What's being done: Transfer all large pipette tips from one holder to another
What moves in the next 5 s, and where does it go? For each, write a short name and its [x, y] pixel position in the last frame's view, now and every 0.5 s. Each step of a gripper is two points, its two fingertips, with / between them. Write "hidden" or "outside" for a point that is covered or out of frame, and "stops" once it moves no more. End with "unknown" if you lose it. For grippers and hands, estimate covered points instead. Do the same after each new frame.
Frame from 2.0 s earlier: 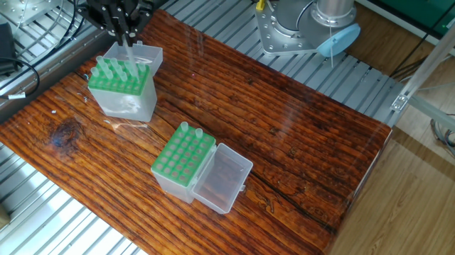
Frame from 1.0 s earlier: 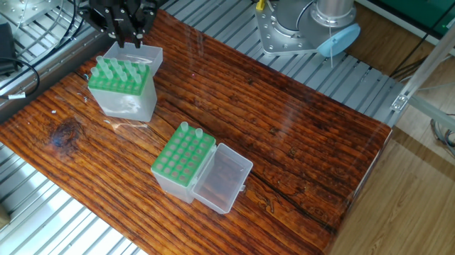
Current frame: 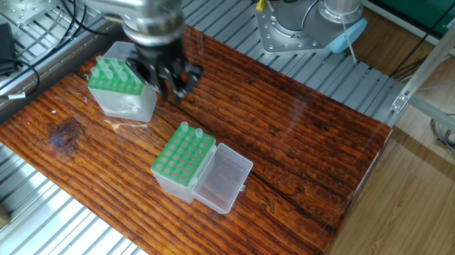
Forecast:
gripper: [181, 101]/[167, 97] [188, 117]/[173, 113] [189, 127]/[175, 122] [192, 127]/[179, 122] [192, 126]/[180, 121] [192, 129]/[179, 124] [191, 131]/[180, 127] [190, 131]/[181, 128] [188, 129]/[183, 128] [187, 126]/[185, 125] [186, 121]/[184, 120]

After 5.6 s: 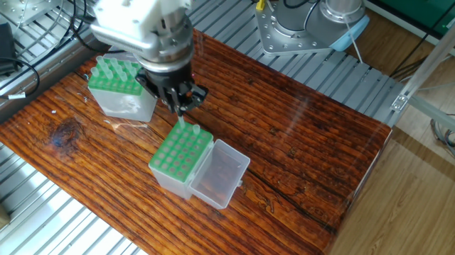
clear pipette tip: [182, 124] [180, 112] [178, 100] [173, 88] [155, 76] [151, 76] [146, 75] [97, 69] [74, 68] [78, 62] [84, 59]
gripper: [180, 110]/[178, 109] [176, 99]/[173, 98] [174, 86]/[171, 85] [173, 73]/[170, 72] [153, 58]/[151, 58] [145, 54]/[143, 54] [141, 55]/[140, 54] [90, 49]/[88, 49] [68, 46]/[66, 45] [72, 42]/[70, 42] [79, 41]/[78, 41]

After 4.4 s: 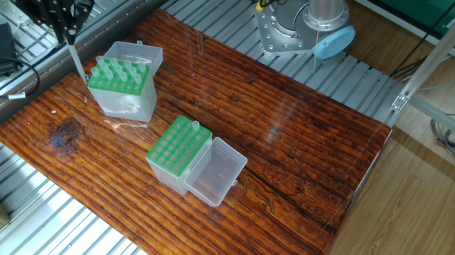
clear pipette tip: [77, 62] [83, 60] [88, 58] [89, 59] [91, 60] [96, 67] [106, 81] stops
gripper: [71, 42]/[69, 42] [79, 41]/[77, 41] [83, 41]/[81, 41] [86, 43]/[80, 42] [91, 43]/[79, 42] [92, 44]/[77, 43] [95, 52]/[80, 51] [123, 79]/[112, 77] [150, 95]/[144, 93] [152, 98]/[139, 96] [174, 113]/[161, 111]

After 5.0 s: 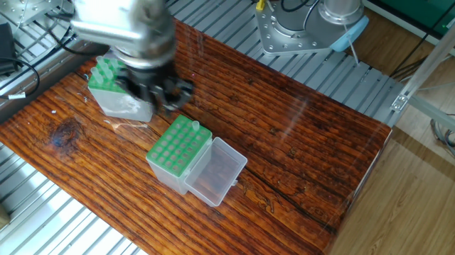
clear pipette tip: [197, 139] [197, 139] [197, 139] [197, 139] [197, 139] [197, 139] [197, 139] [196, 138] [196, 137] [197, 135] [200, 125]
gripper: [172, 113]/[159, 110] [201, 124]/[187, 120] [200, 128]/[184, 123] [201, 127]/[186, 122] [205, 125]/[189, 121] [206, 125]/[191, 120] [202, 127]/[189, 123] [199, 127]/[192, 125] [198, 126]/[195, 125] [198, 122]/[195, 121] [201, 110]/[198, 109]

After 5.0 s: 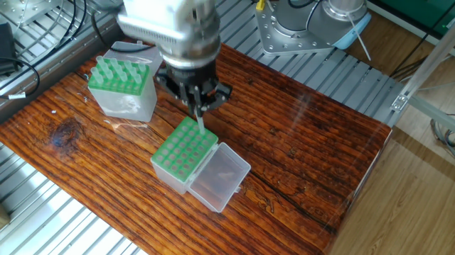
clear pipette tip: [200, 125] [199, 113] [196, 104] [190, 94] [183, 82] [163, 71] [141, 61] [116, 55] [105, 54] [103, 57] [104, 59]
gripper: [201, 111]/[198, 110] [200, 93]/[198, 92] [194, 84]/[192, 84] [185, 69]/[184, 69] [177, 57]/[176, 57] [172, 54]/[172, 53] [134, 39]/[133, 39] [109, 33]/[108, 33] [94, 34]/[94, 34] [97, 39]/[96, 39] [99, 41]/[98, 41]

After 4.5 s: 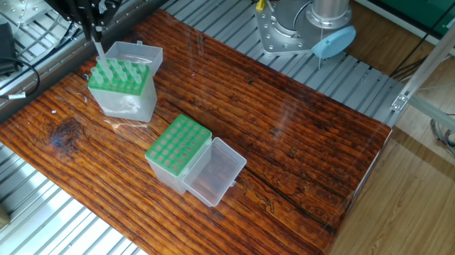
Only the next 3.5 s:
clear pipette tip: [103, 57] [104, 59] [105, 60] [109, 66] [117, 86] [117, 86] hidden hidden
gripper: [97, 39]/[96, 39] [99, 41]/[98, 41] [101, 42]/[99, 42] [106, 43]/[95, 42] [109, 43]/[92, 42] [102, 52]/[102, 52] [134, 104]/[133, 104] [133, 141]/[132, 140]

